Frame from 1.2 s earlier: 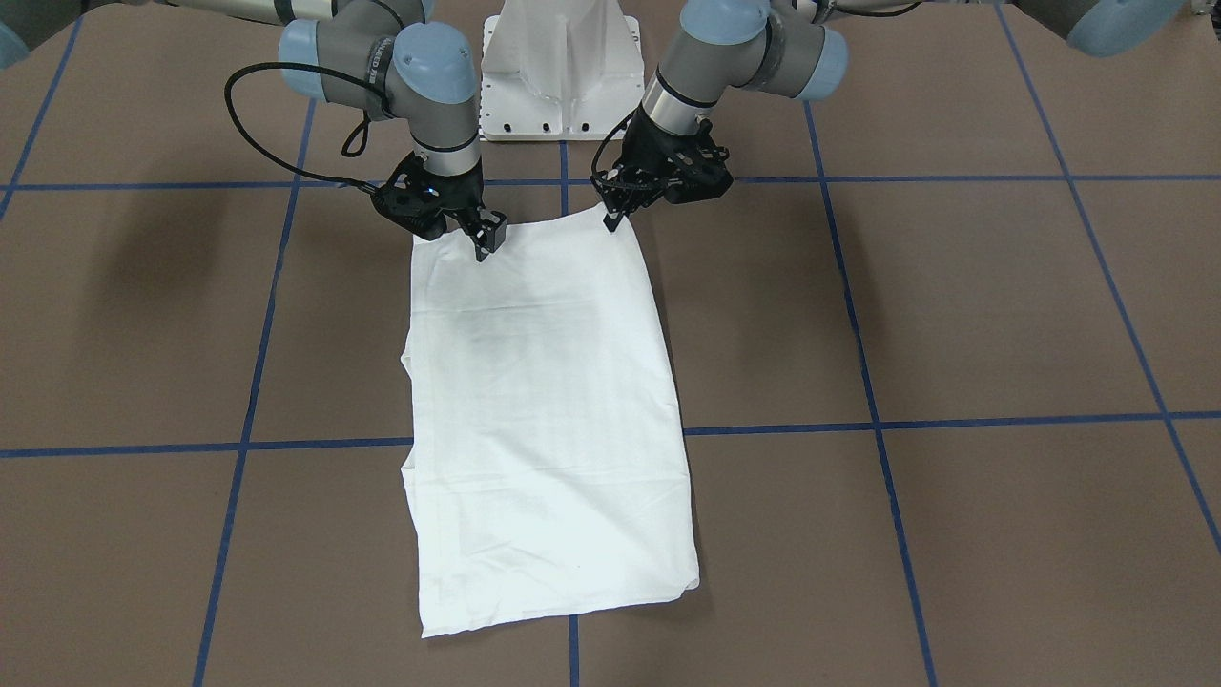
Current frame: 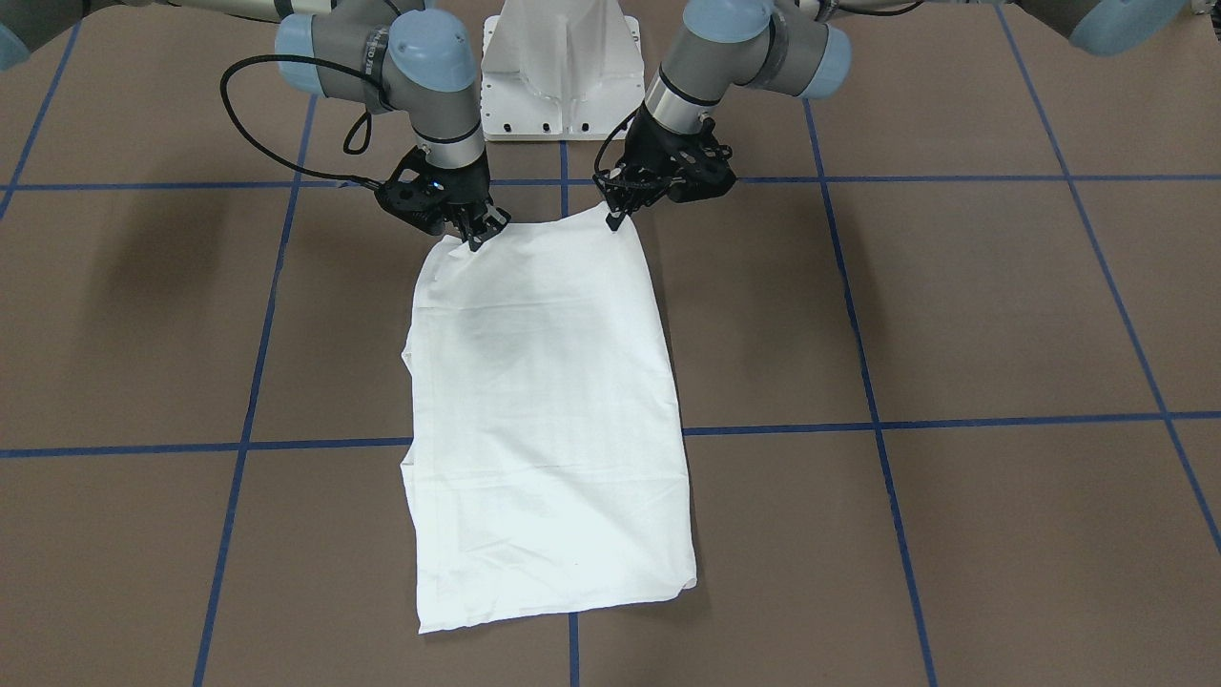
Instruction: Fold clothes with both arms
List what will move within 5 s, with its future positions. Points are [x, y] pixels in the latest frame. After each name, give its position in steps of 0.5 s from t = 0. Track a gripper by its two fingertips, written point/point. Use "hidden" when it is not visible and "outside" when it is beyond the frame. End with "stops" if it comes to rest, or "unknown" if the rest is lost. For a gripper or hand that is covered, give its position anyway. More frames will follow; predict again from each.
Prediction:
white garment: [546, 420] [549, 362] [552, 305] [555, 247] [555, 261] [553, 290] [551, 310] [551, 316] [551, 323] stops
robot's left gripper: [613, 228]/[611, 228] [623, 202]/[621, 203] [636, 132]/[634, 132] [628, 78]/[626, 78] [626, 132]/[623, 132] [632, 184]/[630, 184] [625, 253]/[623, 254] [633, 306]/[631, 307] [633, 318]/[631, 319] [635, 319]/[625, 322] [674, 321]/[618, 340]
robot's right gripper: [475, 249]/[471, 246] [488, 211]/[483, 209] [496, 119]/[491, 118] [496, 87]/[491, 86] [487, 138]/[482, 137] [467, 220]/[463, 218] [457, 262]/[452, 260] [456, 295]/[451, 293] [459, 315]/[455, 312] [466, 328]/[451, 317] [466, 340]/[417, 307]

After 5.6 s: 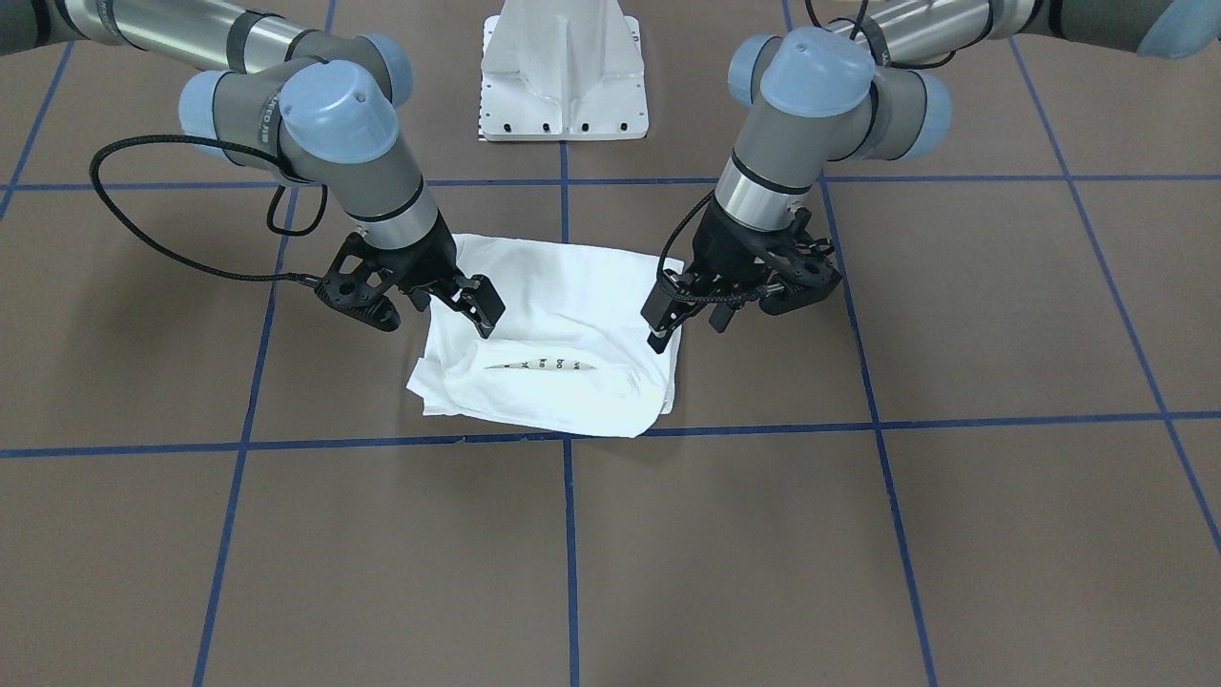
white garment: [553, 334] [553, 334] [553, 334] [553, 334] [552, 335] [537, 342] [523, 349] [509, 355] stops
robot's left gripper: [711, 331]/[655, 349] [750, 322]/[693, 337] [776, 311]/[718, 323] [777, 309]/[719, 321] [775, 309]/[717, 320] [771, 307]/[713, 319] [768, 307]/[710, 318] [779, 309]/[720, 319] [887, 334]/[823, 341] [1075, 334]/[1000, 331] outside/[1161, 275]
robot's right gripper: [485, 333]/[427, 308] [494, 337]/[436, 314] [483, 353]/[433, 328] [469, 353]/[458, 346] [464, 353]/[463, 352] [433, 373]/[431, 372] [409, 376]/[408, 375] [387, 407]/[355, 385] [236, 466]/[160, 439] outside outside

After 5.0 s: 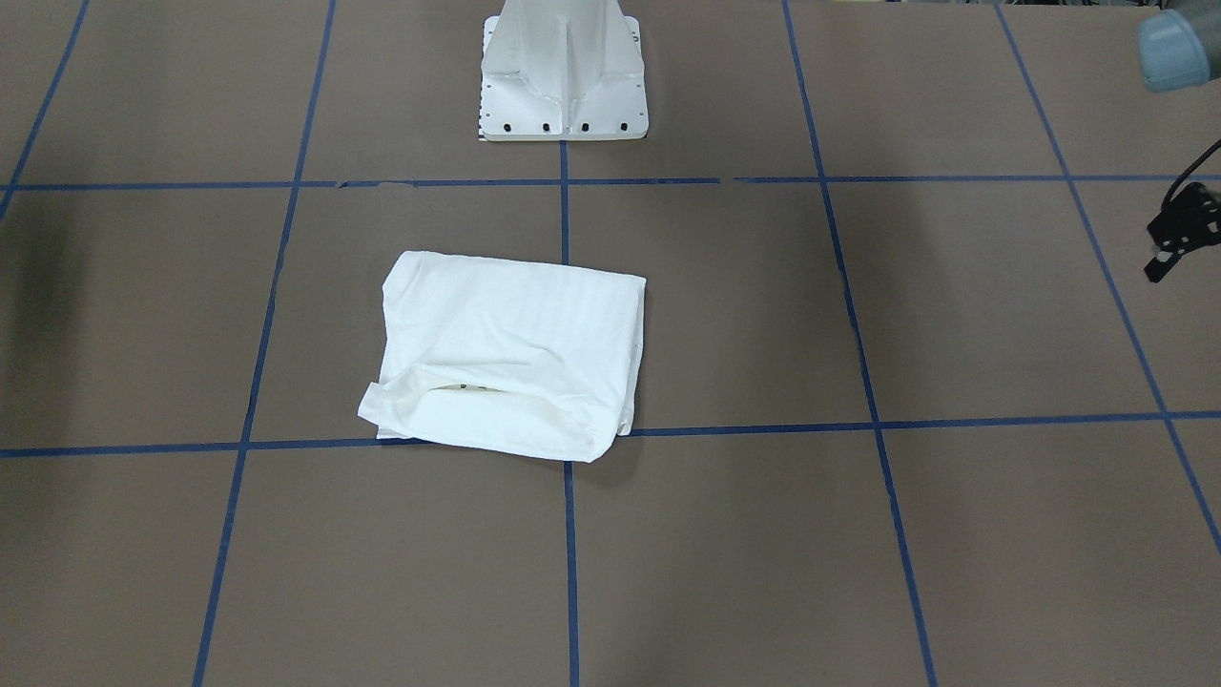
robot's left gripper: outside/[1160, 276] outside outside outside outside outside stops

